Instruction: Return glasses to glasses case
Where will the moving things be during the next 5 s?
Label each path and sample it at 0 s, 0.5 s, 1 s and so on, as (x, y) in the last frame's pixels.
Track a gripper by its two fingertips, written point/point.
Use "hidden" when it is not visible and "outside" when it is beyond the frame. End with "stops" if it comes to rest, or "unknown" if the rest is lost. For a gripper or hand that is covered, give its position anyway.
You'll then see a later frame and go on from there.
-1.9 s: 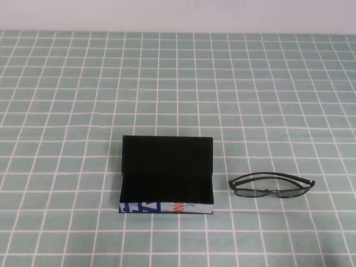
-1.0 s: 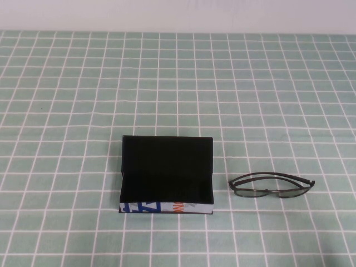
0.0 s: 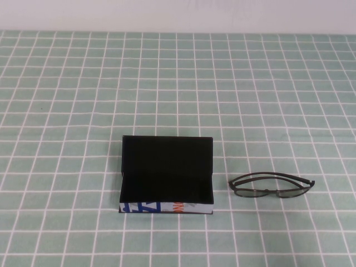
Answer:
robot's right gripper: outside outside outside outside outside outside (301, 174)/(301, 174) (282, 166)/(282, 165) (261, 182)/(264, 151) (270, 190)/(270, 158) (269, 202)/(268, 173)

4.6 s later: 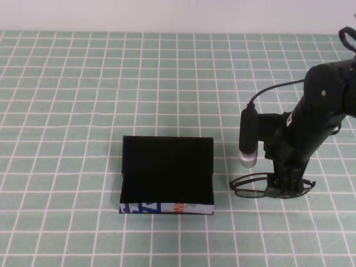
black-framed glasses: (271, 186) (273, 187) (274, 187) (261, 170) (219, 169) (175, 180) (168, 189) (168, 193) (167, 196) stops
robot's right gripper: (270, 192)/(270, 161) (269, 204)/(268, 175) (271, 198)/(270, 186) (260, 184)/(261, 172) (212, 170)/(213, 157) (169, 182)/(170, 170) (166, 189)/(166, 177) (168, 194)/(167, 182) (165, 197)/(164, 182) (165, 197)/(164, 181) (166, 195)/(165, 177)

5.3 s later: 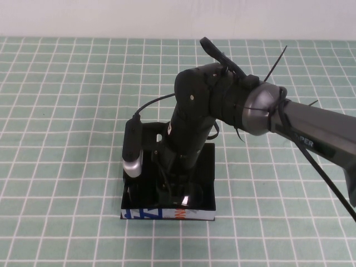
robot's left gripper: outside outside outside outside outside (40, 116)/(40, 116) outside outside (0, 229)/(0, 229) (55, 168)/(55, 168) (61, 156)/(61, 156)
robot's right gripper: (164, 193)/(164, 171) (166, 147)/(166, 146) (176, 115)/(176, 115) (189, 95)/(189, 95) (206, 81)/(206, 81) (210, 94)/(210, 94) (213, 100)/(213, 100) (209, 104)/(209, 104) (205, 101)/(205, 101) (195, 123)/(195, 123) (145, 169)/(145, 169)

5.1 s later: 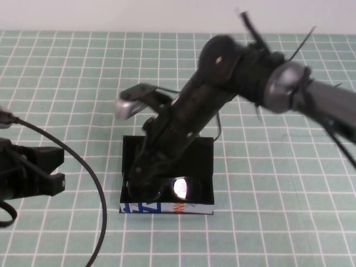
black-framed glasses: (164, 189) (164, 189) (166, 190) (166, 191) (166, 192) (166, 192) (166, 192) (167, 192) (167, 194) stops
black glasses case: (167, 175) (167, 175) (167, 175) (167, 175) (167, 177) (167, 177) (168, 176) (169, 177) (169, 179) (170, 182) (169, 189)
robot's left gripper: (60, 155)/(60, 155) (61, 159)/(61, 159) (65, 167)/(65, 167) (95, 224)/(95, 224) (126, 234)/(126, 234) (146, 225)/(146, 225) (152, 212)/(152, 212) (152, 219)/(152, 219) stops
robot's right gripper: (135, 177)/(136, 177) (126, 182)/(126, 182) (128, 176)/(128, 176) (152, 119)/(152, 119) (170, 109)/(170, 109) (172, 119)/(172, 119) (174, 128)/(174, 128) (175, 136)/(175, 136) (177, 124)/(177, 124) (174, 147)/(174, 147) (160, 151)/(160, 151)

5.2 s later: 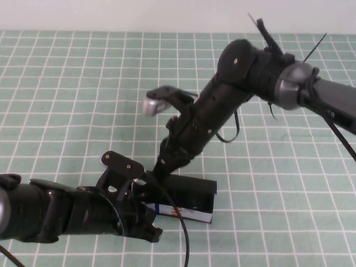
robot's left gripper: (152, 219)/(152, 219) (152, 219)/(152, 219) (161, 178)/(161, 178) (145, 239)/(145, 239) (130, 225)/(130, 225) (128, 215)/(128, 215) (129, 214)/(129, 214) (126, 205)/(126, 205) outside outside outside
robot's right gripper: (159, 173)/(159, 173) (170, 194)/(170, 194) (167, 157)/(167, 157) (279, 25)/(279, 25) outside outside outside outside outside outside outside

